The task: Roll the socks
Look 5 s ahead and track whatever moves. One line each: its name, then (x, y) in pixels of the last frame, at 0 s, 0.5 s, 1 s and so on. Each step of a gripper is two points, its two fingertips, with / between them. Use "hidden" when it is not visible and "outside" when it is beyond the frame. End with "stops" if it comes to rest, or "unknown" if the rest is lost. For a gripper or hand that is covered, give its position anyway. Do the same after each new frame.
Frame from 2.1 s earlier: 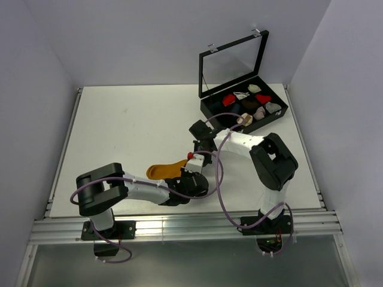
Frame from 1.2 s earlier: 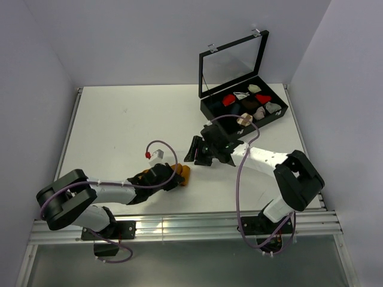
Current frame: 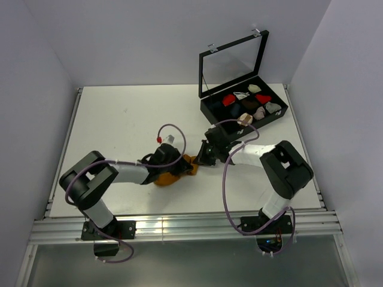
orange sock: (177, 171) (182, 167) (183, 166) (183, 165) (181, 166) (180, 166) (178, 167) (175, 169) (169, 171) (163, 174) (163, 174)
robot's left gripper: (191, 167)/(192, 167) (177, 165)/(184, 163) (166, 166)/(171, 164) (166, 158)/(171, 156) (167, 159)/(174, 157) (188, 166)/(197, 167) (198, 170)/(204, 172) (194, 171)/(198, 172) (183, 172)/(186, 172) (176, 175)/(178, 173) (174, 176)/(176, 174)
robot's right gripper: (195, 163)/(195, 163) (201, 164)/(201, 164) (203, 166)/(203, 166) (203, 166)/(203, 166) (202, 167)/(202, 167) (201, 167)/(201, 167) (199, 168)/(200, 168) (195, 169)/(199, 169) (188, 162)/(197, 164) (182, 165)/(190, 167) (174, 170)/(182, 171)

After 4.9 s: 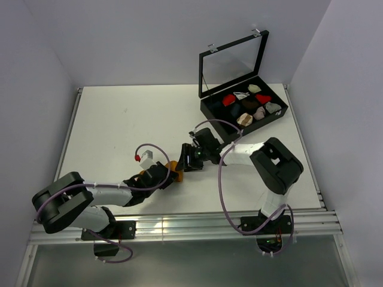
orange sock: (163, 174) (163, 174) (170, 172) (176, 165) (178, 163) (179, 165) (183, 166) (188, 167) stops
robot's left gripper: (175, 176)/(177, 174) (173, 177)/(176, 175) (162, 178)/(166, 175) (164, 166)/(167, 164) (167, 163)/(170, 162) (177, 160)/(184, 158) (178, 163)/(184, 162) (170, 162)/(175, 161) (171, 161)/(175, 159) (174, 159)/(181, 157) (198, 165)/(207, 167)
robot's right gripper: (176, 169)/(184, 170) (177, 172)/(177, 172) (186, 168)/(186, 168) (193, 158)/(193, 158) (194, 162)/(195, 162) (194, 165)/(195, 165) (200, 168)/(200, 168) (204, 167)/(205, 167) stops

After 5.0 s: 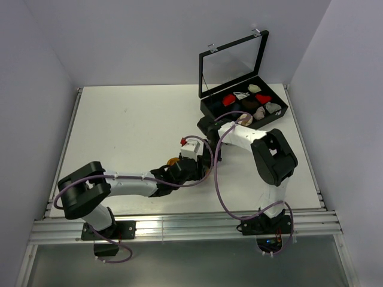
orange sock: (187, 167) (187, 166) (184, 167) (179, 167) (176, 168) (173, 170) (172, 170) (178, 170) (185, 168) (189, 166) (190, 167)
robot's left gripper: (198, 165)/(207, 167) (199, 171)/(208, 174) (203, 172)/(204, 172) (190, 170)/(191, 170) (184, 173)/(184, 172) (182, 174)/(182, 174) (181, 175)/(181, 175) (172, 171)/(178, 168) (172, 164)/(177, 162) (177, 157)/(183, 156) (182, 156)/(189, 156)
robot's right gripper: (206, 168)/(207, 168) (205, 168)/(207, 169) (202, 168)/(207, 169) (198, 158)/(208, 162) (191, 161)/(199, 164) (183, 167)/(190, 170) (182, 168)/(183, 168) (190, 166)/(190, 166) (199, 163)/(199, 163) (203, 164)/(203, 164) (203, 164)/(203, 164)

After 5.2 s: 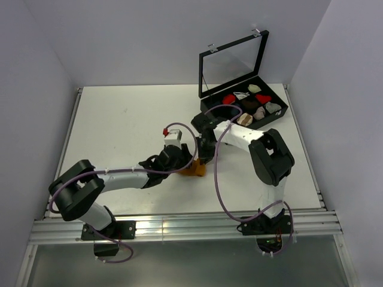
orange sock: (190, 167) (187, 166) (186, 166) (183, 168) (179, 171) (175, 174) (173, 175) (178, 173) (190, 168) stops
robot's left gripper: (184, 157)/(193, 157) (196, 167)/(206, 169) (197, 169)/(205, 170) (196, 171)/(196, 171) (182, 175)/(182, 175) (179, 178)/(179, 178) (176, 180)/(177, 180) (176, 178)/(180, 174) (178, 165)/(185, 162) (186, 163)/(196, 163) (196, 171)/(207, 173)
robot's right gripper: (203, 164)/(203, 164) (203, 164)/(203, 164) (202, 164)/(202, 164) (195, 164)/(201, 165) (189, 156)/(199, 158) (182, 167)/(191, 169) (177, 171)/(181, 172) (184, 169)/(184, 169) (198, 163)/(198, 163) (201, 161)/(201, 161) (200, 164)/(201, 164)

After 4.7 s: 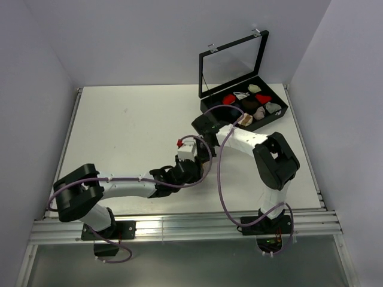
orange sock: (191, 167) (189, 167) (188, 166) (183, 167) (180, 169) (180, 169) hidden hidden hidden (184, 167) (179, 169)
robot's left gripper: (193, 168)/(203, 169) (193, 172)/(203, 174) (196, 173)/(196, 173) (184, 174)/(184, 174) (180, 175)/(180, 175) (181, 175)/(181, 175) (176, 173)/(181, 170) (189, 172)/(198, 172) (190, 170)/(195, 170) (189, 171)/(191, 171) (176, 172)/(177, 171)
robot's right gripper: (200, 163)/(200, 163) (200, 165)/(200, 165) (197, 165)/(198, 165) (188, 152)/(198, 154) (184, 166)/(192, 169) (182, 168)/(184, 169) (188, 165)/(188, 165) (194, 165)/(194, 165) (195, 166)/(195, 166) (191, 166)/(194, 167) (184, 162)/(193, 164)

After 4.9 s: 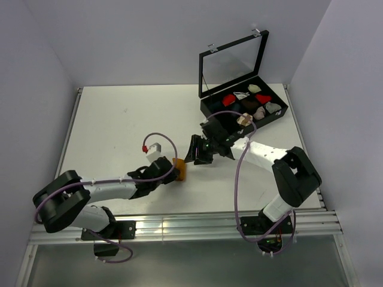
orange sock: (179, 169) (176, 170) (173, 170) (173, 169) (173, 168) (173, 167) (181, 164) (205, 140) (228, 119) (231, 121) (229, 124)
robot's left gripper: (177, 172)/(178, 171) (172, 173)/(173, 172) (169, 175)/(170, 174) (169, 175)/(170, 174) (170, 174)/(171, 173) (170, 173)/(171, 172) (158, 177)/(165, 172) (139, 154)/(155, 145) (109, 148)/(128, 137) (105, 150)/(125, 140) (104, 150)/(123, 139)
robot's right gripper: (185, 161)/(194, 163) (177, 166)/(185, 168) (173, 168)/(180, 170) (170, 171)/(177, 172) (170, 170)/(177, 170) (172, 169)/(176, 168) (178, 166)/(183, 164) (201, 144)/(206, 143) (235, 110)/(240, 111) (229, 121)/(234, 122) (227, 125)/(232, 126)

